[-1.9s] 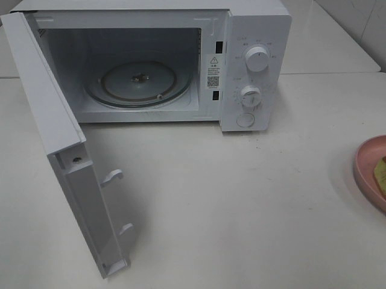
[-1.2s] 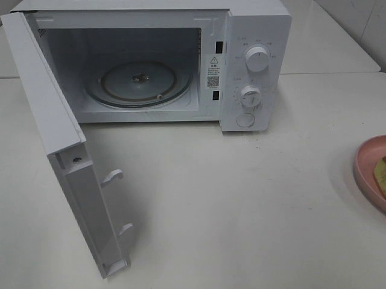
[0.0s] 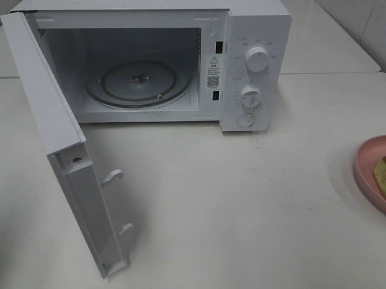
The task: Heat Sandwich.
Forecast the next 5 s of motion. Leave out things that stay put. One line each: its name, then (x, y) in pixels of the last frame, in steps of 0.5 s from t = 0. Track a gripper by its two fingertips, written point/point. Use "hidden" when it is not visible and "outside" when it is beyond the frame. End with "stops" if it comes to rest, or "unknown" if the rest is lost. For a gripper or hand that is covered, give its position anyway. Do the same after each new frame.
white microwave door: (60, 136) (60, 136) (60, 136) (60, 136) (72, 132) (99, 115) (117, 98) (123, 87) (125, 81) (126, 77) (127, 76)
black robot gripper: outside outside outside (7, 109)/(11, 145) (48, 116)/(55, 154) (85, 108)/(100, 143) (121, 89)/(140, 119) (147, 75)/(173, 102) (169, 70)/(199, 95) (189, 70)/(221, 94) (194, 71)/(226, 95)

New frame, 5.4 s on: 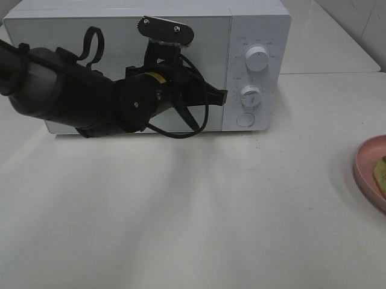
black robot gripper: (194, 72)/(226, 97) (180, 77)/(208, 100) (198, 113)/(209, 130) (186, 167)/(192, 188) (104, 144)/(111, 172) outside outside outside outside outside outside

